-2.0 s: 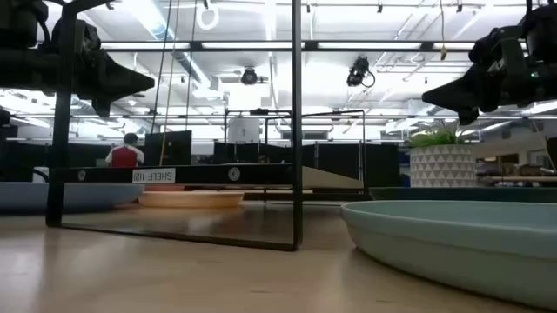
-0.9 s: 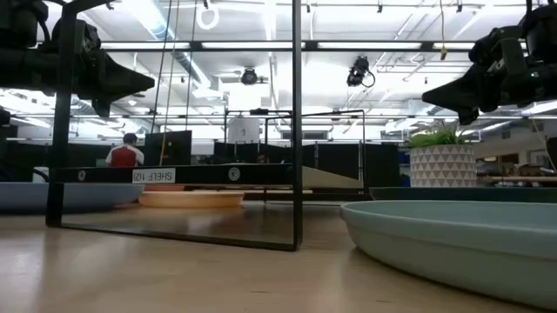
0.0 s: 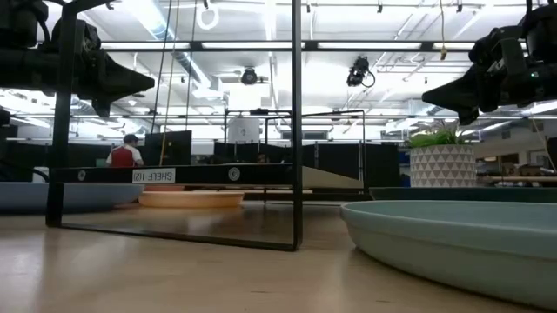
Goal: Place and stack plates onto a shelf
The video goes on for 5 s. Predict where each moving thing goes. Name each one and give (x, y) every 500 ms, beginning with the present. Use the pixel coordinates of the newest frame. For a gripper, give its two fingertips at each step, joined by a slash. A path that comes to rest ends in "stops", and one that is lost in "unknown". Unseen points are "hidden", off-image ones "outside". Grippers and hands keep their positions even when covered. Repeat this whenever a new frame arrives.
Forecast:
dark green plate: (473, 200) (473, 200) (473, 200) (473, 200) (473, 200) (473, 200) (474, 200) (476, 200) (480, 180) (426, 135) (351, 123)
robot's left gripper: (154, 83)/(154, 83) (154, 82)/(154, 82) (144, 44)/(144, 43) (143, 36)/(142, 36) (142, 36)/(142, 36) (143, 45)/(143, 44) (143, 44)/(143, 43) (143, 44)/(143, 43) (143, 43)/(143, 42) (139, 28)/(138, 27) (141, 30)/(141, 30)
robot's right gripper: (421, 98)/(421, 99) (418, 88)/(418, 89) (417, 59)/(417, 60) (401, 103)/(401, 104) (411, 98)/(410, 98) (474, 125)/(471, 125) outside/(524, 177) outside/(547, 202) outside (501, 112)/(501, 112) (399, 123)/(399, 123)

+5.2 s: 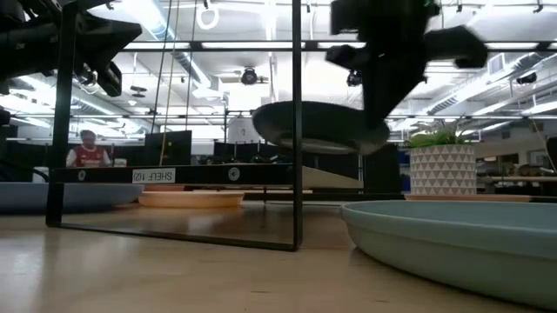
dark green plate: (320, 128) (306, 154) (307, 164) stops
robot's left gripper: (141, 31)/(141, 30) (141, 32)/(141, 31) (143, 38)/(142, 38) (148, 44)/(148, 43) (154, 80)/(154, 79) (158, 132)/(162, 131) (133, 174)/(135, 177) (125, 185)/(127, 191) (134, 172)/(136, 176) (134, 177)/(134, 181) (134, 182)/(134, 186)
robot's right gripper: (367, 130)/(367, 130) (346, 157)/(346, 156) (343, 158)/(340, 157) (334, 147)/(327, 144) (334, 111)/(323, 110) (361, 79)/(352, 79) (367, 88)/(355, 88) (365, 85)/(353, 85) stops

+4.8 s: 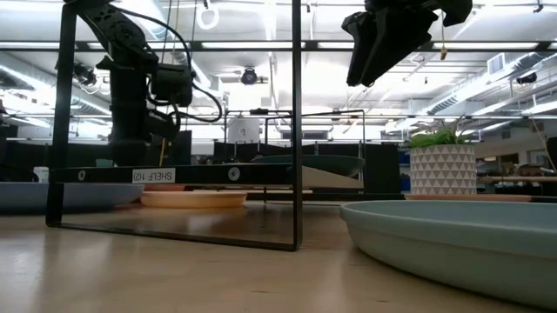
red plate: (144, 191) (144, 191) (144, 189) (149, 153) (206, 106) (242, 124) (278, 141) (312, 157) stops
robot's left gripper: (135, 179)/(135, 183) (136, 190)/(136, 196) (133, 192)/(133, 192) (134, 138)/(134, 138) (157, 98)/(157, 98) (218, 121)/(218, 121) (253, 144)/(253, 144) (267, 127)/(255, 136) (184, 116)/(171, 115) (187, 113)/(179, 113) (176, 112)/(167, 112)
robot's right gripper: (363, 84)/(351, 84) (363, 84)/(351, 84) (363, 83)/(350, 84) (371, 84)/(359, 84) (370, 58)/(361, 60) (377, 53)/(367, 56) (379, 46)/(368, 49) (378, 46)/(368, 49) (416, 119)/(406, 115) (431, 175)/(429, 171) (447, 199)/(447, 195)

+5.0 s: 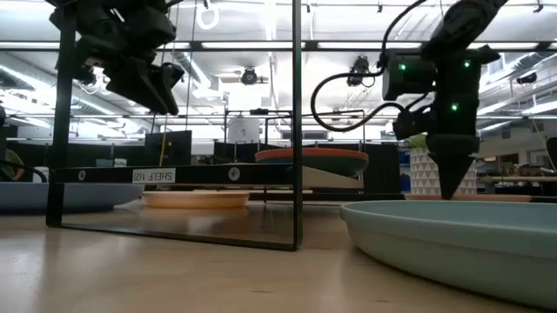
terracotta plate: (467, 203) (467, 203) (456, 176) (424, 116) (365, 94) (306, 71) (259, 61) (259, 99) (257, 133) (252, 157) (252, 157)
robot's left gripper: (176, 112)/(167, 112) (174, 113)/(166, 112) (175, 113)/(166, 112) (189, 97)/(184, 94) (191, 65)/(186, 57) (198, 37)/(194, 28) (191, 42)/(187, 33) (188, 46)/(184, 36) (186, 48)/(182, 38) (172, 102)/(170, 98) (165, 164)/(159, 165)
robot's right gripper: (446, 199)/(446, 195) (460, 206)/(460, 205) (464, 171)/(464, 171) (436, 92)/(436, 92) (400, 59)/(400, 59) (357, 59)/(356, 59) (320, 58)/(319, 58) (324, 111)/(323, 111) (329, 140)/(324, 139) (328, 138)/(317, 134) (370, 83)/(359, 82)

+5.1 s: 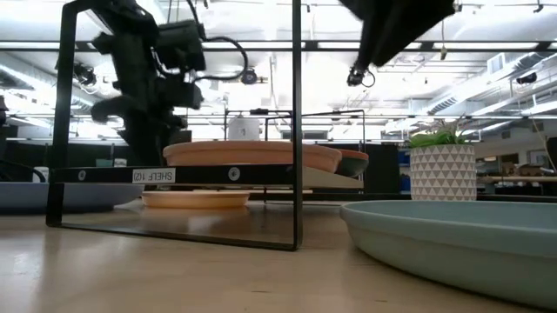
light orange plate: (196, 199) (196, 199) (192, 193) (192, 149) (192, 104) (228, 73) (250, 87) (250, 113) (253, 139) (253, 148) (253, 148)
robot's left gripper: (167, 172)/(161, 173) (170, 197)/(162, 200) (167, 196)/(166, 196) (167, 142)/(166, 142) (130, 109)/(129, 110) (161, 98)/(161, 98) (179, 113)/(174, 116) (170, 116)/(165, 118) (180, 110)/(162, 116) (168, 104)/(155, 105) (67, 123)/(58, 120)
robot's right gripper: (374, 66)/(363, 66) (395, 76)/(384, 75) (392, 75)/(381, 75) (391, 76)/(380, 75) (382, 63)/(373, 62) (370, 57)/(362, 57) (374, 60)/(366, 60) (374, 60)/(366, 60) (374, 60)/(366, 60) (385, 76)/(376, 76) (394, 75)/(384, 74)

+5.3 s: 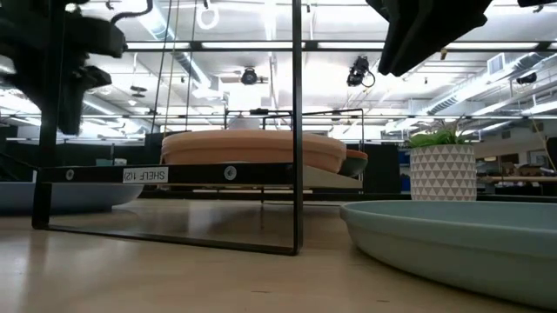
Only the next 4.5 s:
blue plate: (44, 197) (44, 197) (44, 197) (48, 197) (51, 197) (53, 197) (53, 197) (54, 194) (107, 172) (146, 156)
robot's left gripper: (78, 134)/(73, 133) (104, 155)/(103, 156) (102, 180)/(103, 182) (103, 175)/(104, 180) (146, 156)/(147, 155) (152, 158)/(155, 157) (140, 172)/(147, 172) (131, 195)/(137, 198) (130, 190)/(130, 190) (147, 114)/(146, 114)
robot's right gripper: (392, 74)/(383, 73) (360, 70)/(351, 69) (360, 72)/(351, 71) (360, 70)/(350, 69) (363, 72)/(353, 71) (365, 68)/(355, 68) (364, 68)/(354, 67) (364, 68)/(354, 67) (365, 68)/(355, 68) (383, 82)/(373, 81)

